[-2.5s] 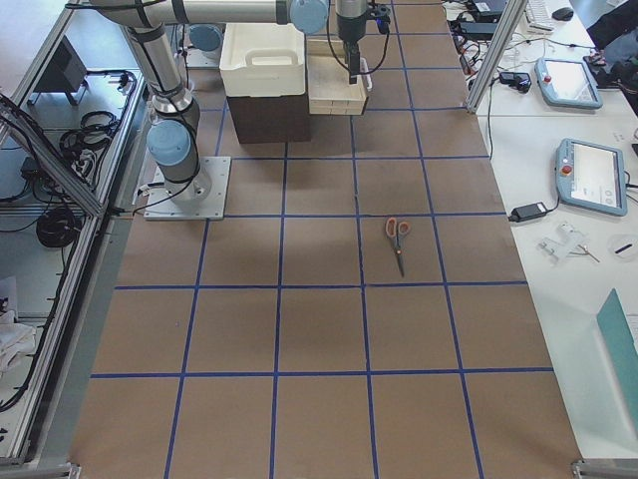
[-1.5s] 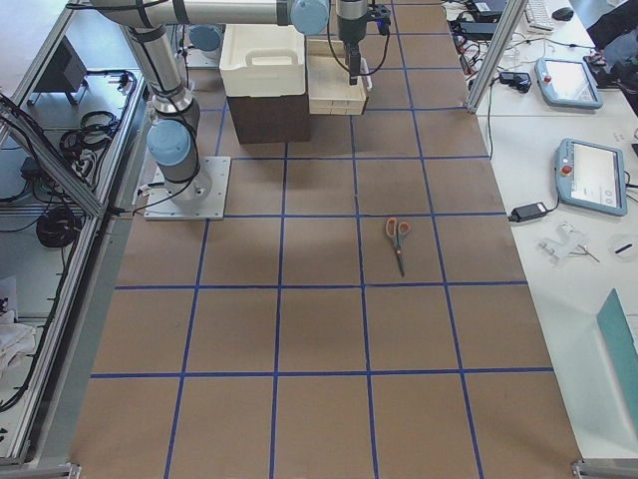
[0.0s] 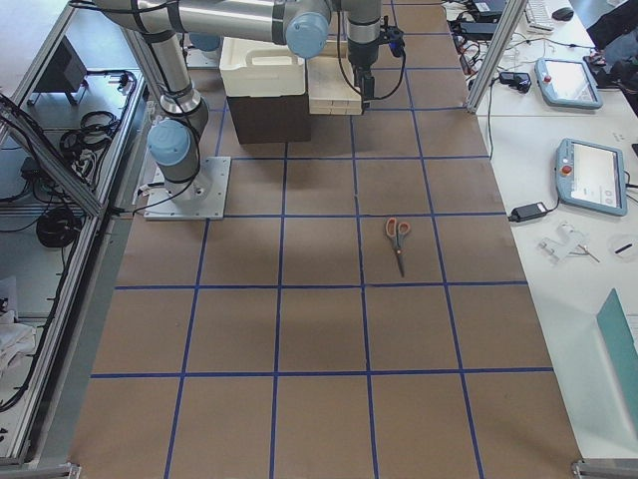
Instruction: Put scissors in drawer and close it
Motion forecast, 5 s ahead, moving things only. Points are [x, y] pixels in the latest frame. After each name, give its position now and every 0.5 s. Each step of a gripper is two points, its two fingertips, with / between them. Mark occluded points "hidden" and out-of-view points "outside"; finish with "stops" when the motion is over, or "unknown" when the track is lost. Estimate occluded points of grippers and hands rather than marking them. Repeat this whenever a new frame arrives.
left gripper: [366, 108]/[362, 92] [382, 149]/[364, 133] [397, 188]/[367, 172] [406, 205]/[374, 196] [414, 223]/[381, 220] [419, 237]/[386, 239] [419, 243]/[388, 247] [415, 245]/[386, 249] [410, 246]/[388, 249] [404, 246]/[393, 248] [402, 244]/[396, 245]

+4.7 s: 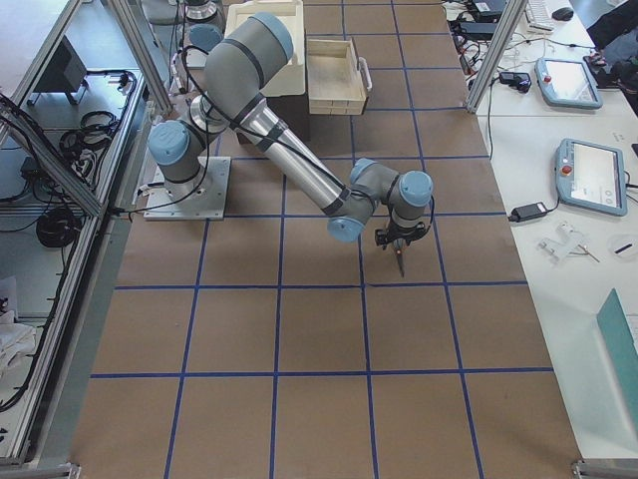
orange-handled scissors: [398, 242] [399, 238] [400, 234] [408, 206] [396, 155] [384, 106] [365, 87] [346, 68] [339, 69] [333, 74] [333, 75]
left gripper: [402, 246]/[395, 247] [403, 243]/[396, 244] [404, 239]/[397, 241] [411, 211]/[405, 213] [400, 160]/[394, 162] [388, 111]/[382, 113] [369, 91]/[363, 93] [350, 72]/[344, 73] [344, 70]/[335, 71] [341, 72]/[328, 73] [360, 70]/[338, 68]

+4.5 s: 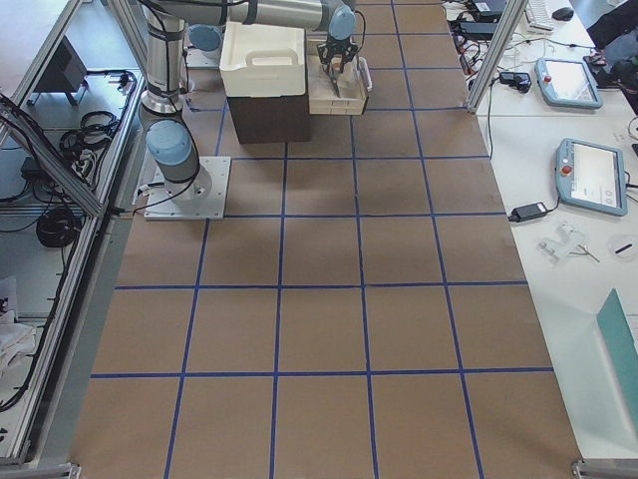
left gripper: [341, 72]/[327, 73] [362, 69]/[338, 67] [376, 72]/[349, 65] [377, 84]/[360, 70] [370, 85]/[359, 70] [363, 86]/[358, 71] [358, 86]/[355, 70] [354, 83]/[352, 68] [350, 80]/[349, 65] [347, 78]/[346, 63] [344, 75]/[343, 61]
right gripper: outside outside outside outside outside outside [392, 54]/[390, 47] [388, 66]/[386, 58] [384, 78]/[382, 70] [379, 81]/[377, 74] [374, 82]/[372, 75]

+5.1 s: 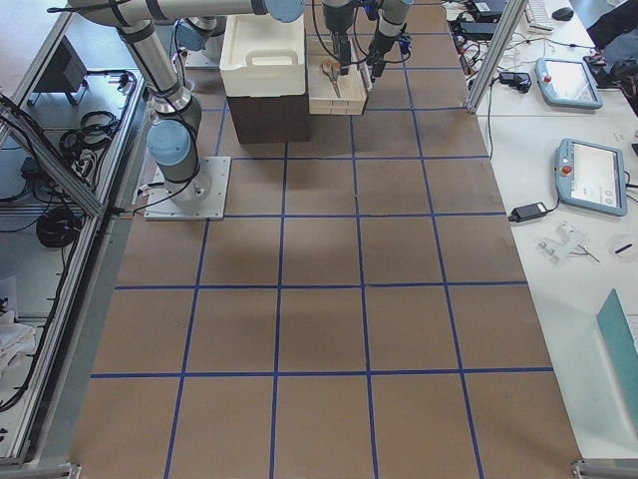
orange-handled scissors: [333, 76] [328, 74] [323, 73] [318, 72] [318, 73] [317, 73] [314, 74] [311, 74] hidden hidden hidden
wooden drawer with white handle: [336, 77] [330, 76] [325, 74] [319, 74] [318, 75] [317, 75] [314, 76] [309, 76] [305, 75] [300, 75] [295, 75]
right gripper: [373, 82]/[371, 75] [367, 79]/[365, 72] [362, 75]/[360, 69] [356, 74]/[354, 68] [355, 77]/[353, 71] [355, 81]/[353, 74] [353, 82]/[351, 75] [348, 80]/[346, 73] [343, 77]/[341, 71] [339, 76]/[337, 70] [334, 76]/[332, 70]

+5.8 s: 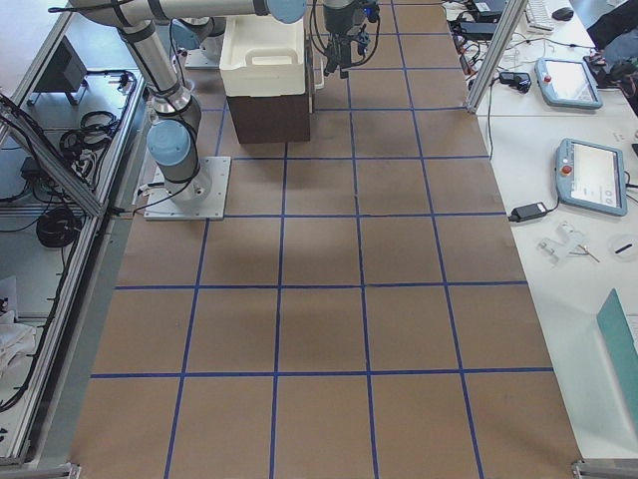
right gripper: [326, 76]/[325, 70] [324, 76]/[323, 70] [322, 75]/[321, 69] [327, 71]/[326, 64] [332, 66]/[331, 59] [336, 61]/[335, 54] stops

